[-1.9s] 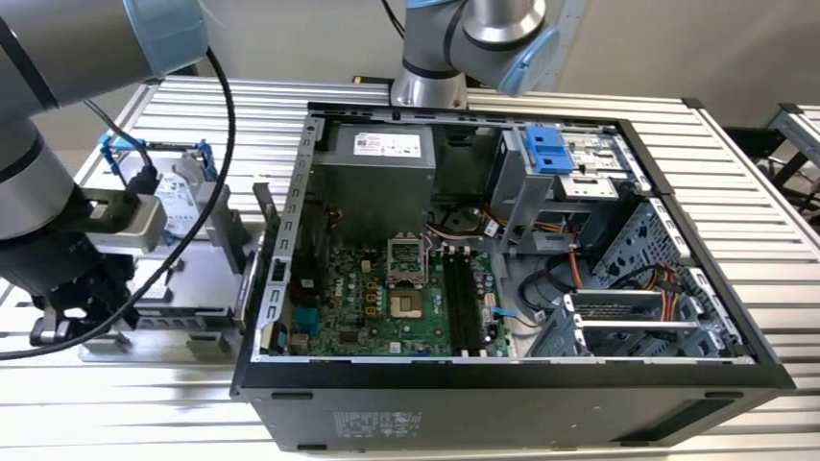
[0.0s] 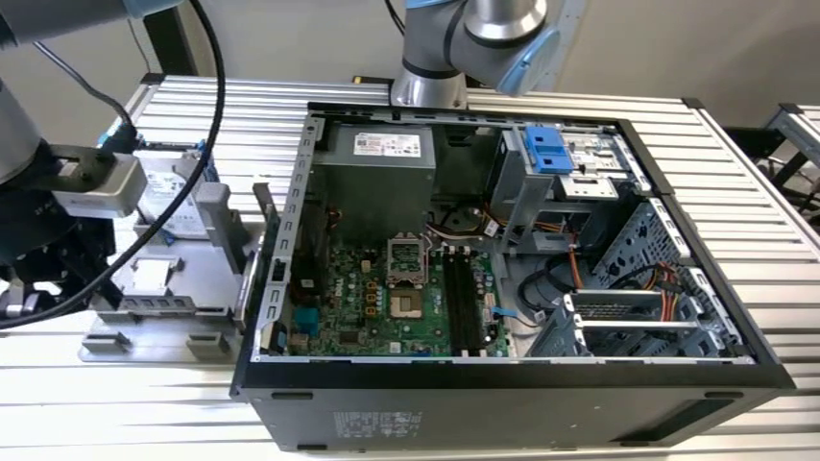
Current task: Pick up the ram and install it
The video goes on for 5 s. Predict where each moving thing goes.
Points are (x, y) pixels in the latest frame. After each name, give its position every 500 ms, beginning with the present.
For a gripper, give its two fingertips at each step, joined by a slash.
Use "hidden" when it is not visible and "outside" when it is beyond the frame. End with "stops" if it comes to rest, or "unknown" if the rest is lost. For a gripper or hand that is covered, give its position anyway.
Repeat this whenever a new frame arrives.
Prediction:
RAM stick: (126, 305) (121, 299) (117, 294) (113, 290) (108, 284) (104, 278) (99, 272) (95, 267) (90, 261) (85, 254) (79, 247)
gripper: (109, 304)/(109, 304) (105, 300)/(105, 300) (101, 295)/(101, 295) (97, 290)/(97, 290) (92, 285)/(92, 285) (88, 280)/(88, 280) (83, 274)/(83, 274) (78, 268)/(78, 268) (72, 262)/(72, 262) (67, 255)/(67, 255) (60, 248)/(60, 248)

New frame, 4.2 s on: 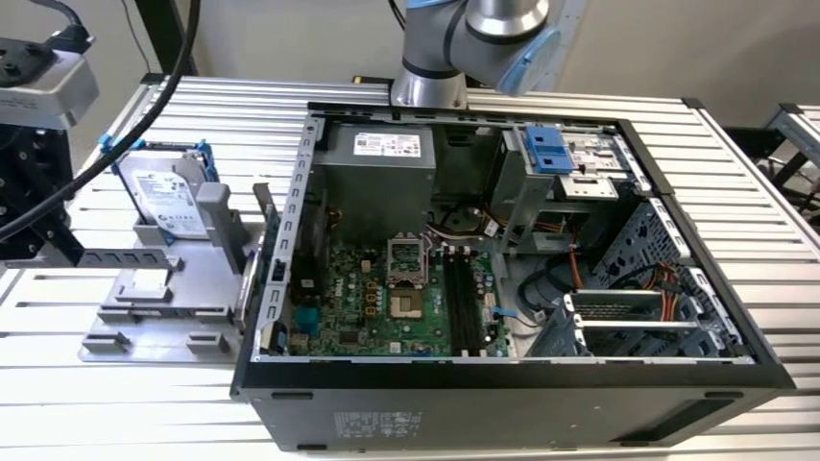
RAM stick: (88, 259) (83, 251) (77, 244) (72, 237) (65, 230) (58, 223) (55, 222) (55, 222) (67, 222) (85, 222) (113, 222)
gripper: (70, 259)/(70, 259) (64, 252)/(64, 252) (58, 245)/(58, 245) (51, 238)/(51, 238) (45, 230)/(45, 230) (39, 223)/(39, 223) (36, 220)/(36, 220) (36, 220)/(36, 220) (41, 220)/(41, 220) (64, 220)/(64, 220) (92, 221)/(92, 221)

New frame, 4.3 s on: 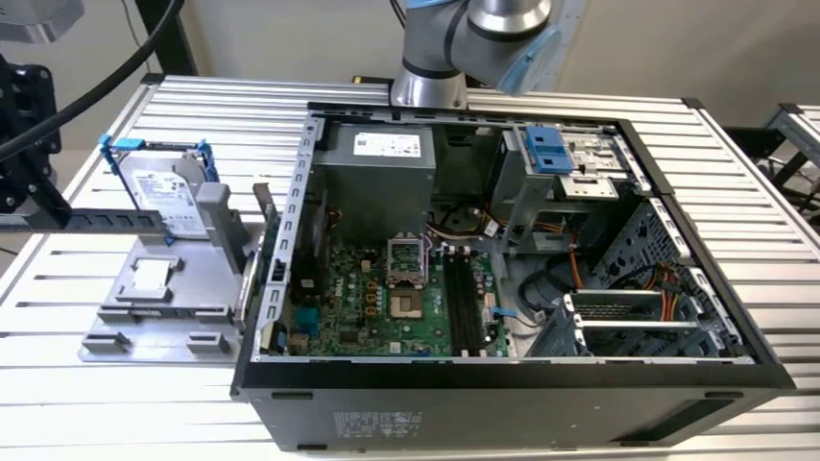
RAM stick: (74, 222) (102, 222) (130, 222) (158, 222) (186, 223) (215, 223) (244, 223) (274, 223) (303, 223) (331, 223) (360, 223)
gripper: (53, 220)/(53, 220) (81, 221)/(81, 221) (109, 221)/(109, 221) (138, 222)/(138, 222) (169, 222)/(169, 222) (200, 222)/(200, 222) (230, 223)/(230, 223) (260, 223)/(260, 223) (289, 224)/(289, 224) (318, 224)/(318, 224) (347, 224)/(347, 224)

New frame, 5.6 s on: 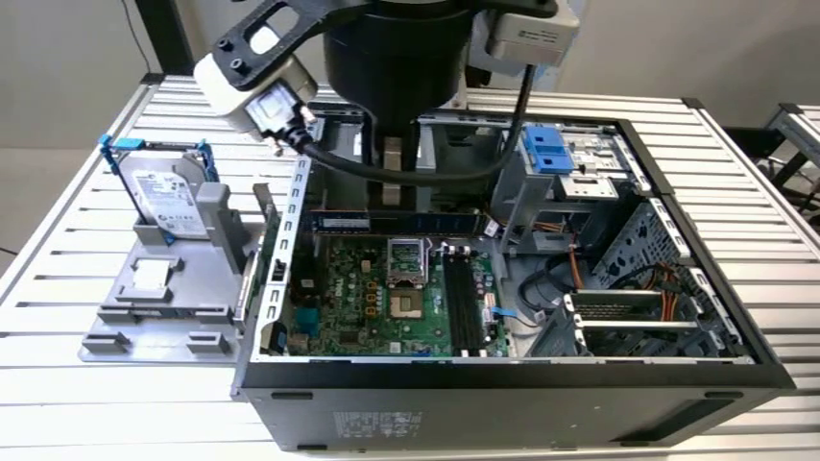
RAM stick: (397, 223) (426, 223) (455, 223) (483, 224) (507, 224) (531, 224) (553, 224) (557, 224) (557, 222) (555, 219) (548, 201)
gripper: (382, 225)/(382, 225) (410, 225)/(410, 225) (437, 225)/(437, 225) (463, 226)/(463, 226) (488, 226)/(488, 226) (512, 226)/(512, 226) (534, 226)/(534, 226) (540, 226)/(540, 226) (540, 226)/(540, 226) (539, 222)/(539, 222) (532, 203)/(532, 203)

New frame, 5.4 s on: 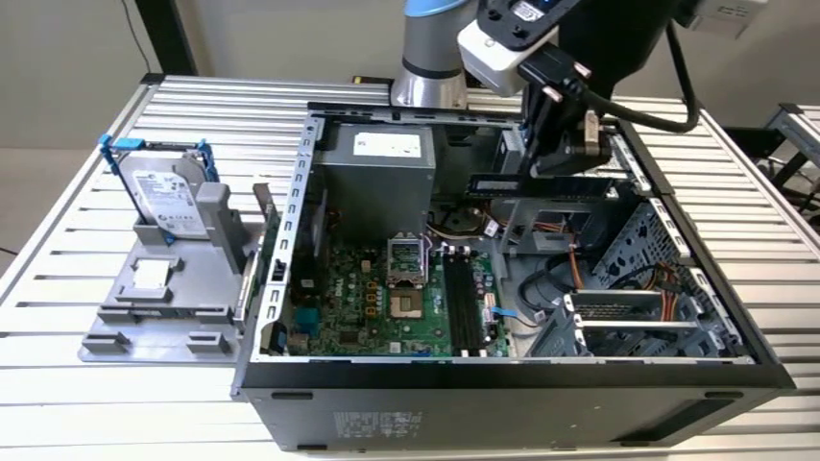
RAM stick: (542, 187) (536, 171) (533, 161) stops
gripper: (528, 190)/(528, 190) (522, 174)/(522, 174) (518, 161)/(518, 161) stops

